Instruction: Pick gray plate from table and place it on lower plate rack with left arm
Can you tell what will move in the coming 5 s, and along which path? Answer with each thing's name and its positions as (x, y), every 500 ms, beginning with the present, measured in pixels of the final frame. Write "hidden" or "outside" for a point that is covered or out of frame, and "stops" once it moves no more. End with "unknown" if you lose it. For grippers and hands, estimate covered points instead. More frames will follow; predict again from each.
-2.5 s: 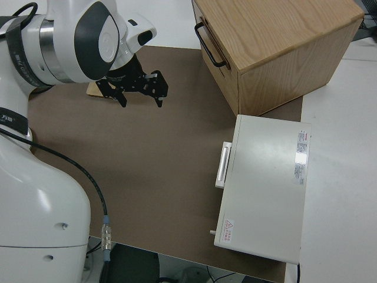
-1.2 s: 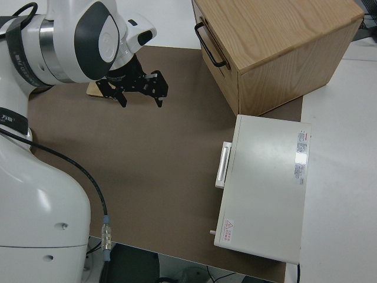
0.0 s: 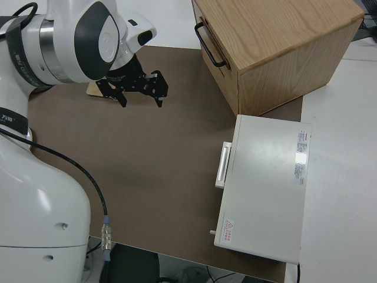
gray plate: (7, 139) (7, 139) (7, 139) (7, 136) (7, 131) (7, 127) hidden hidden hidden hidden hidden

